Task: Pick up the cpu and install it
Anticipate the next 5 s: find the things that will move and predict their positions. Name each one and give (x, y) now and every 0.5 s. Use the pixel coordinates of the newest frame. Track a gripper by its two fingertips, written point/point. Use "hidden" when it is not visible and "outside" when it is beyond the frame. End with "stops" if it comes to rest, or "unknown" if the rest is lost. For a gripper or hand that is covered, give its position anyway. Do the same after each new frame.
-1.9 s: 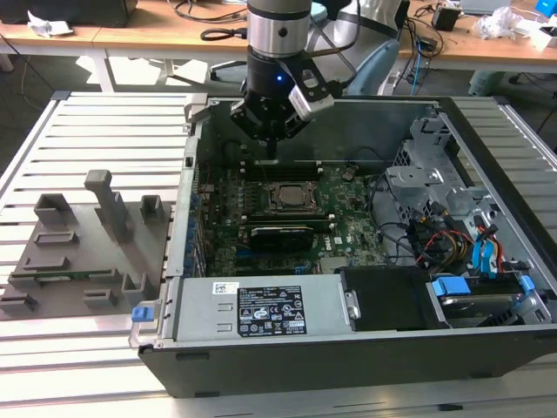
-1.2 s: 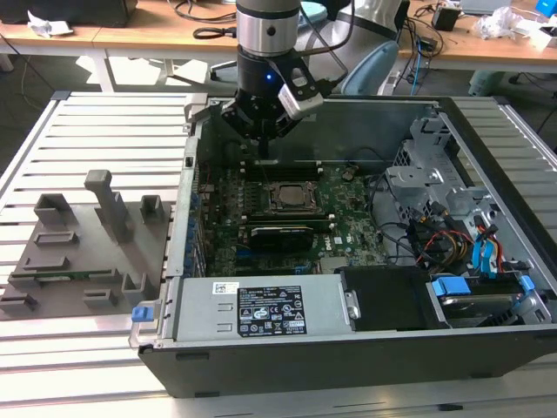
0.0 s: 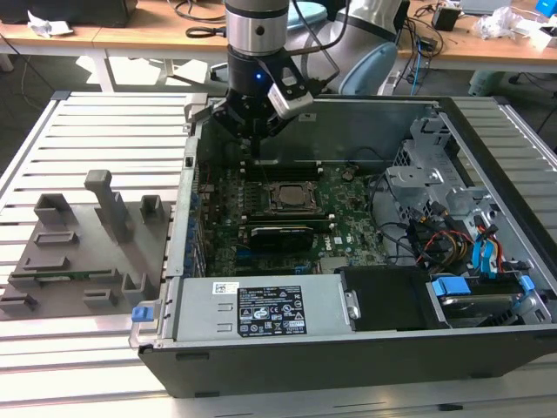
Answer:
metal CPU socket lever: (264, 172) (264, 172) (264, 172) (264, 172) (264, 172) (265, 171) (266, 171) (268, 170) (273, 170) (282, 173) (286, 174)
gripper: (255, 155)/(254, 155) (252, 153)/(251, 153) (251, 154)/(250, 154) (251, 158)/(251, 158) (255, 158)/(254, 158) (257, 158)/(257, 158) (260, 158)/(259, 158) (263, 158)/(262, 158) (267, 158)/(266, 158) (270, 158)/(270, 158) (273, 158)/(273, 158)

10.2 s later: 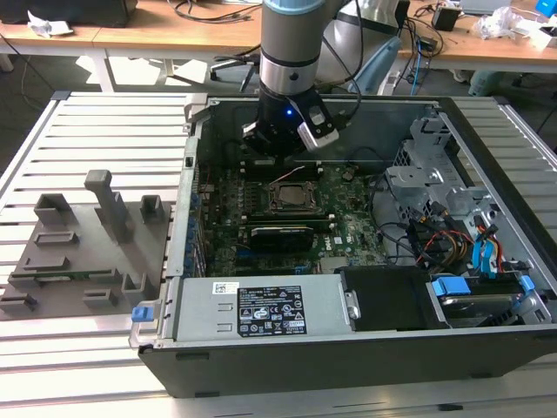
gripper: (278, 169)/(278, 169) (278, 171)/(278, 171) (280, 171)/(279, 171) (284, 172)/(283, 172) (287, 174)/(287, 174) (290, 176)/(290, 176) (292, 179)/(292, 179) (295, 180)/(295, 180) stops

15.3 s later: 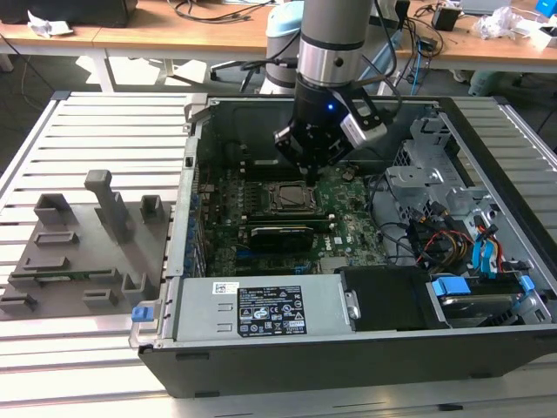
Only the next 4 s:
gripper: (310, 184)/(309, 184) (310, 186)/(310, 186) (311, 193)/(311, 193) (310, 191)/(310, 191) (309, 196)/(309, 196) (306, 199)/(306, 199) (304, 200)/(304, 200) (302, 204)/(302, 204) (300, 206)/(300, 207)

